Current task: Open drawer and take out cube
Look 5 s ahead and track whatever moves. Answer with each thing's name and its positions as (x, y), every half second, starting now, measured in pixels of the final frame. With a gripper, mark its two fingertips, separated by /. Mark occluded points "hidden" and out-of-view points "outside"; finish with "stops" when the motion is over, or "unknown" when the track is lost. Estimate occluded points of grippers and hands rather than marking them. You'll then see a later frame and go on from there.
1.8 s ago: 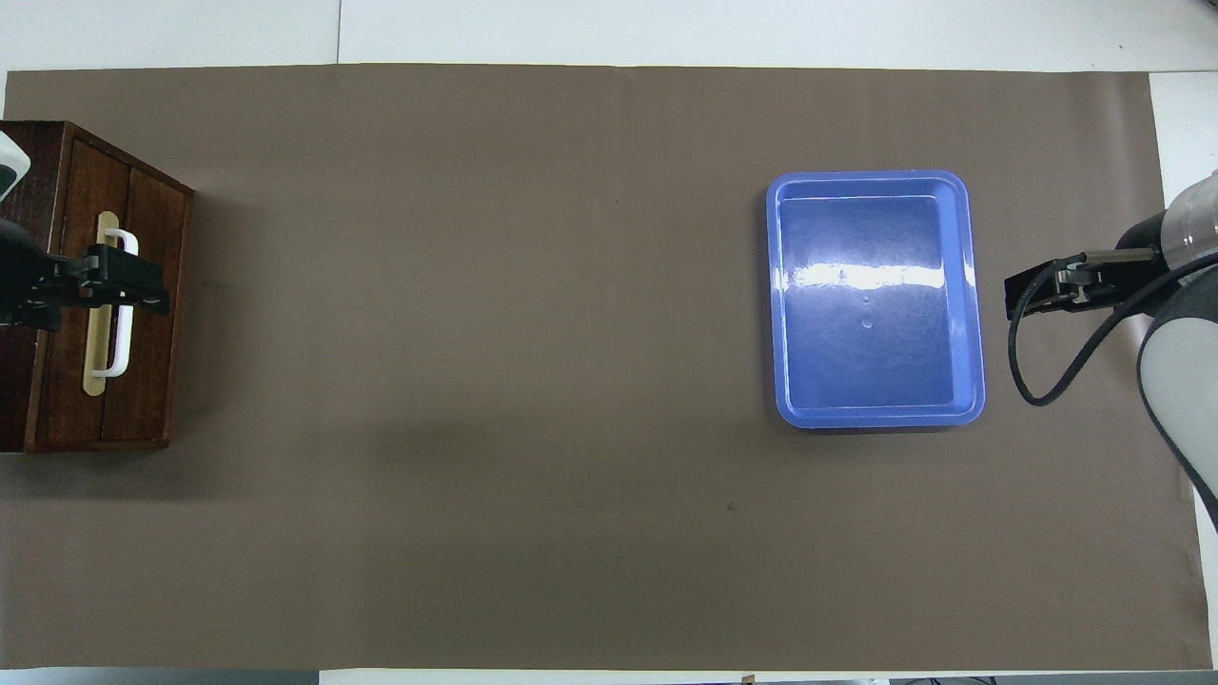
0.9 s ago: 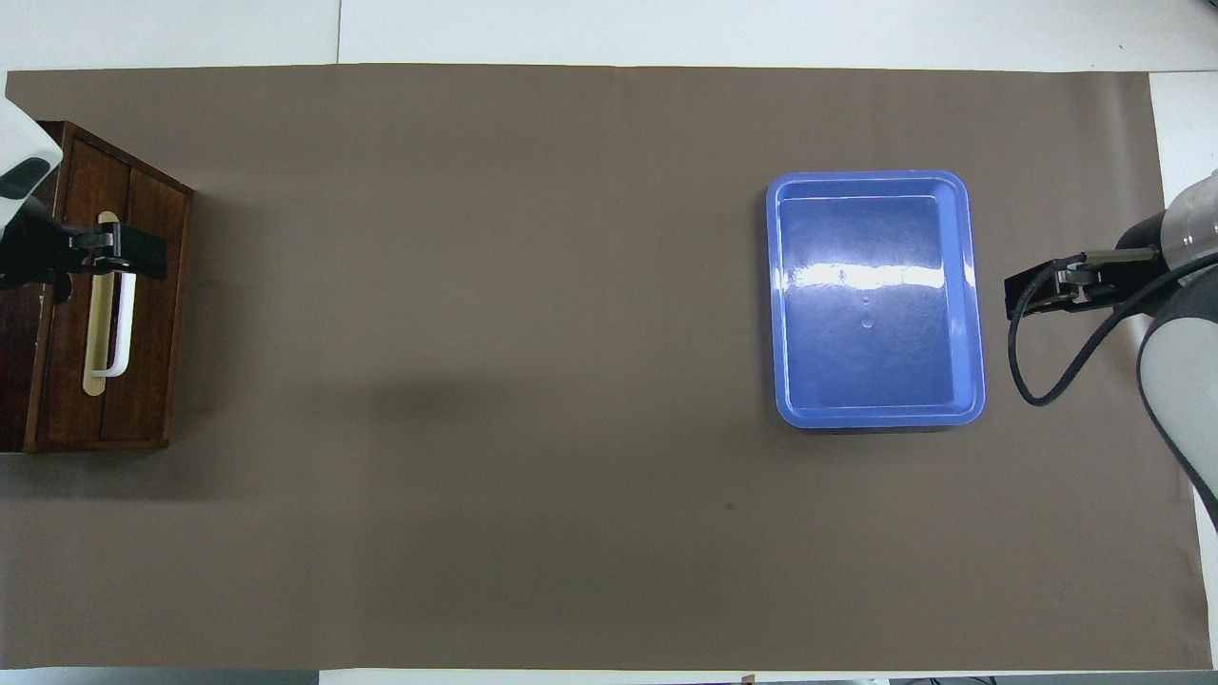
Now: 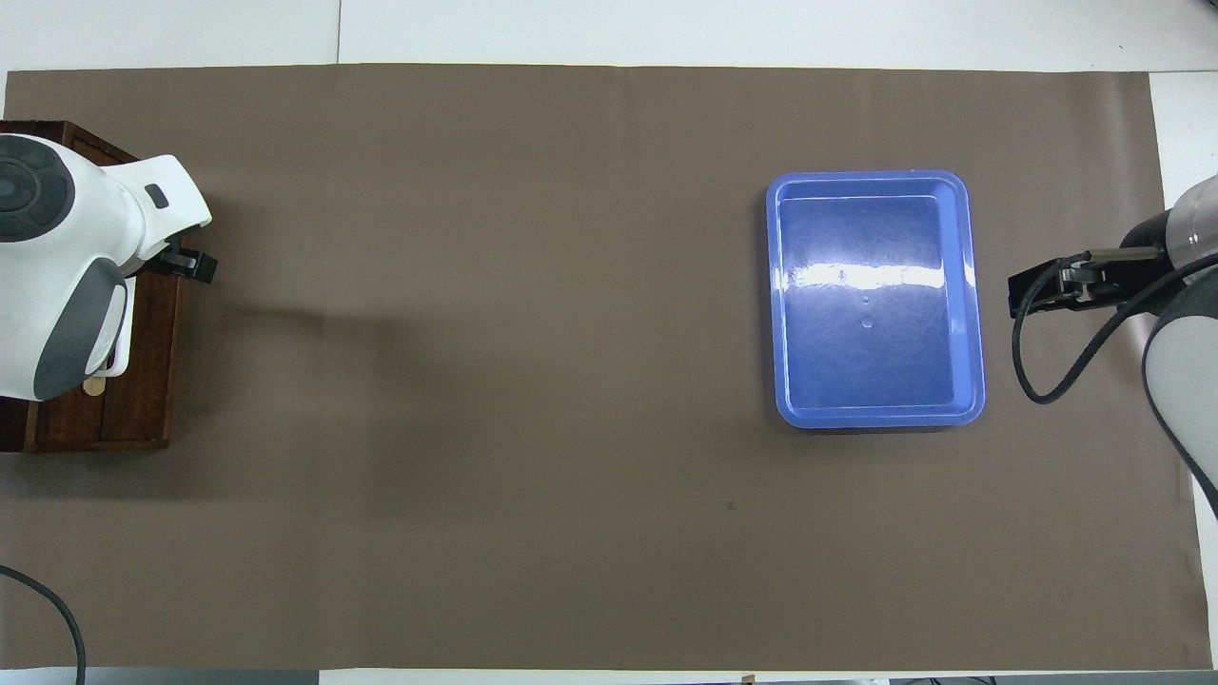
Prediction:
wooden drawer with white handle: (88, 293) (88, 293) (99, 295) (127, 297) (152, 297) stops
robot's left gripper: (184, 266)/(93, 241) (193, 292)/(107, 268) (229, 285)/(144, 270) (306, 270)/(226, 274) (354, 270)/(276, 276) (339, 254)/(258, 265) (286, 207)/(205, 247) (137, 193)/(107, 280) (147, 274)/(149, 353) (131, 291)/(144, 367) (150, 306)/(161, 367)
robot's right gripper: (1118, 304)/(1017, 305) (1129, 295)/(1028, 295) (1196, 265)/(1093, 262) (1151, 274)/(1056, 245) (958, 296)/(903, 221) (823, 278)/(797, 198) (732, 287)/(726, 212) (683, 298)/(678, 223) (658, 311)/(647, 235) stops

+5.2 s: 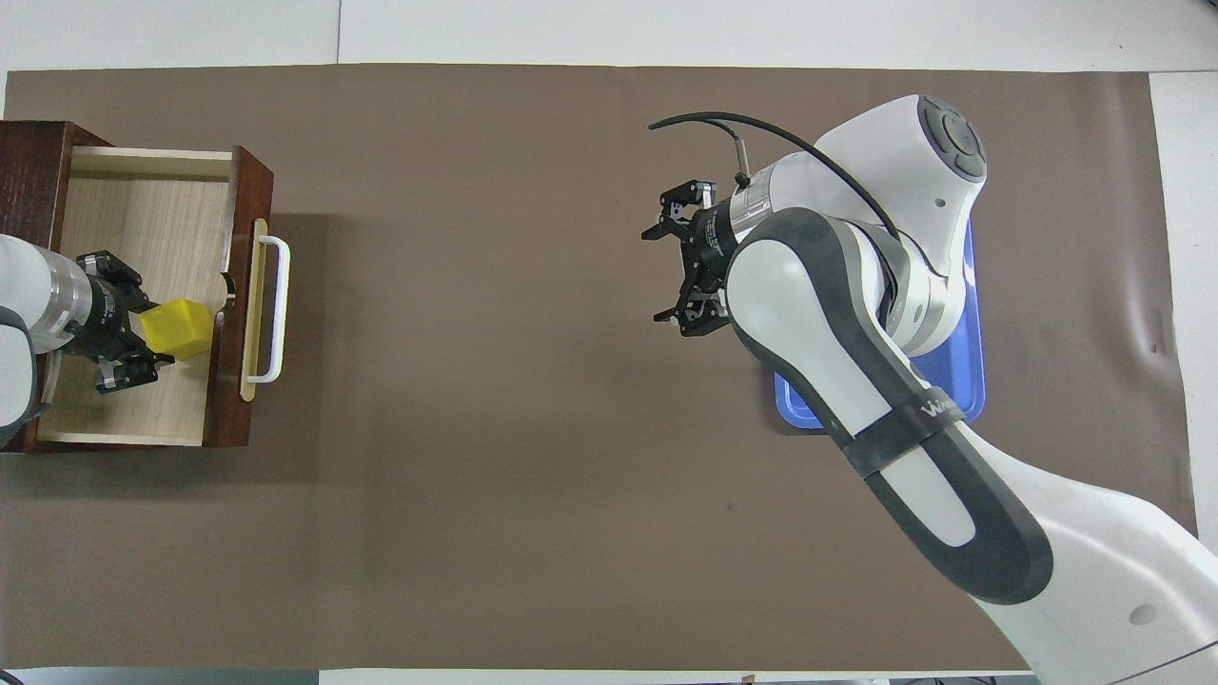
yellow cube: (177, 327) (152, 283) (281, 255) (455, 295) (489, 295) (491, 291) (495, 292) stops
robot's left gripper: (150, 312)/(159, 356) (122, 266)/(131, 313) (258, 237)/(264, 287) (435, 276)/(440, 323) (466, 276)/(470, 322) (468, 272)/(473, 318) (471, 274)/(476, 321) (473, 274)/(478, 320) (476, 274)/(480, 321) (477, 275)/(481, 321) (452, 256)/(459, 334)
robot's right gripper: (660, 313)/(648, 238) (663, 311)/(651, 236) (663, 311)/(652, 236) (666, 310)/(654, 235) (638, 325)/(620, 250) (580, 340)/(560, 264) (553, 326)/(535, 250) (533, 313)/(520, 240) (511, 329)/(498, 257) (508, 316)/(499, 271) (511, 313)/(503, 269)

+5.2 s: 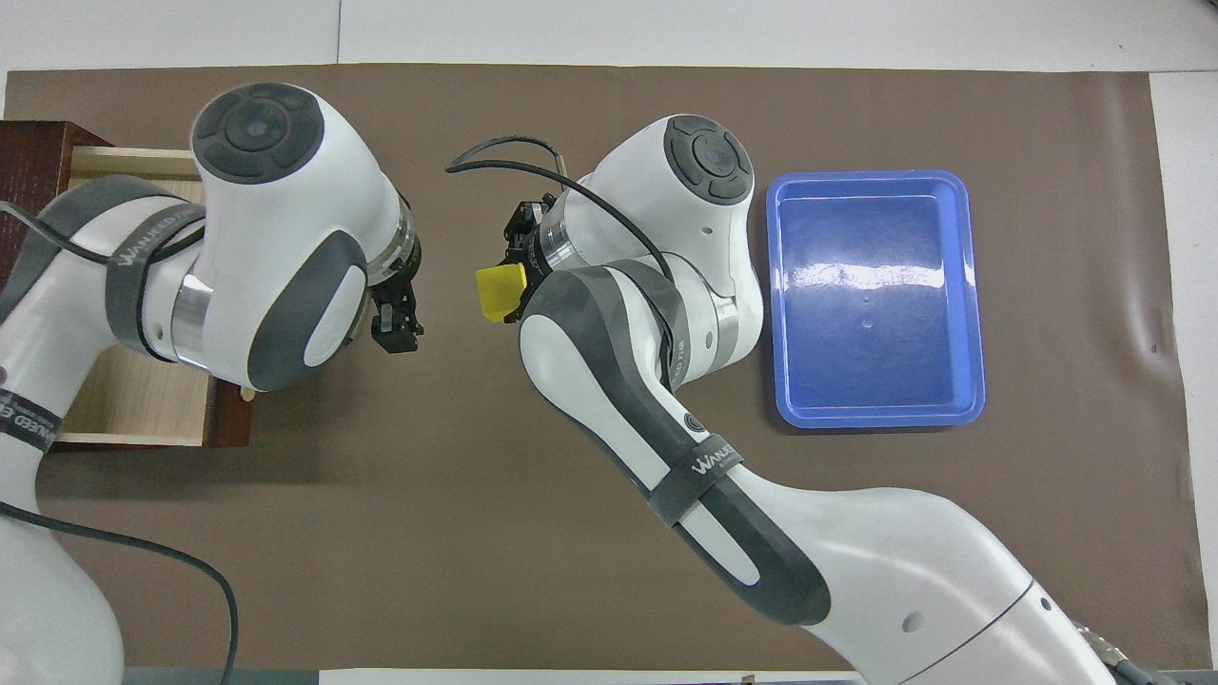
wooden drawer with white handle: (152, 297) (152, 297) (147, 295) (122, 291) (97, 290) (88, 291) stops
yellow cube: (504, 291) (588, 240) (748, 213) (833, 242) (862, 282) (868, 303) stops
robot's left gripper: (402, 248)/(407, 326) (277, 234)/(284, 308) (248, 244)/(249, 318) (179, 233)/(178, 308) (91, 234)/(87, 311) (105, 229)/(93, 307) (134, 244)/(76, 319) (167, 288)/(77, 336) (188, 304)/(91, 336) (184, 311)/(83, 336) (188, 319)/(87, 336)
robot's right gripper: (511, 314)/(504, 269) (591, 262)/(585, 217) (758, 221)/(754, 177) (835, 269)/(833, 230) (869, 307)/(866, 269) (863, 322)/(860, 284) (870, 332)/(864, 265) (929, 354)/(890, 279) (1039, 376)/(948, 329) (1098, 370)/(994, 368) (1121, 359)/(1019, 361)

